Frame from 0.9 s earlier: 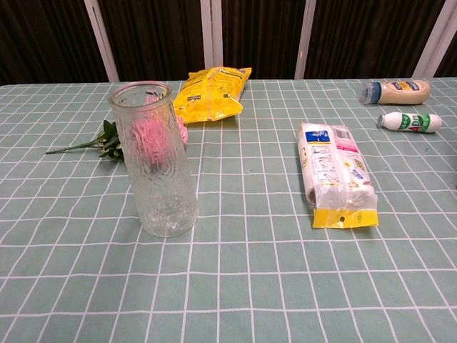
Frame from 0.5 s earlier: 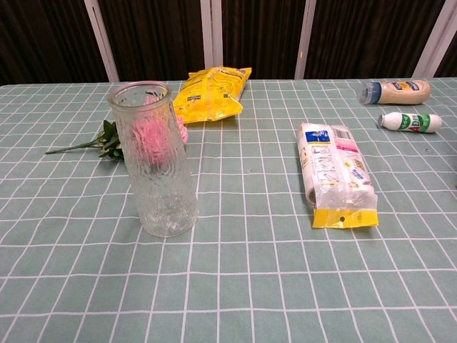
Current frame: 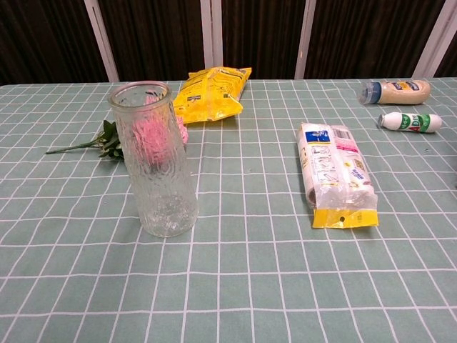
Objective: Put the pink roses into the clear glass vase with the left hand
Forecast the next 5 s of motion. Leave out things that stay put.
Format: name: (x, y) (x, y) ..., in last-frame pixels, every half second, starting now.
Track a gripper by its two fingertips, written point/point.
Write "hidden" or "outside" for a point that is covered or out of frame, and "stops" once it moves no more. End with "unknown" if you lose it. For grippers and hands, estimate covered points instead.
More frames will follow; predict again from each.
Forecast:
pink rose bouquet: (133, 138) (133, 138) (133, 138) (133, 138) (133, 138) (133, 138) (132, 138) (130, 137) (121, 124) (91, 77) (56, 35)
left gripper: outside outside outside (76, 87)/(55, 147) (104, 106)/(86, 159) (139, 99)/(123, 156) (144, 107)/(128, 161) (147, 120)/(134, 158) (136, 118)/(130, 134) (100, 64)/(93, 81) outside

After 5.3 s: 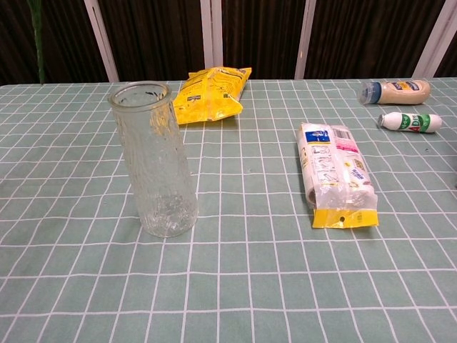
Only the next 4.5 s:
pink rose bouquet: (36, 14) (99, 14) (131, 14) (148, 20) (160, 33) (161, 47) (137, 53) (124, 65) (113, 67) (112, 66)
left gripper: outside outside outside (156, 0)/(149, 7) (159, 11)/(151, 19) (160, 29)/(152, 39) (134, 33)/(125, 46) (119, 39)/(105, 67) (79, 33)/(64, 74) outside

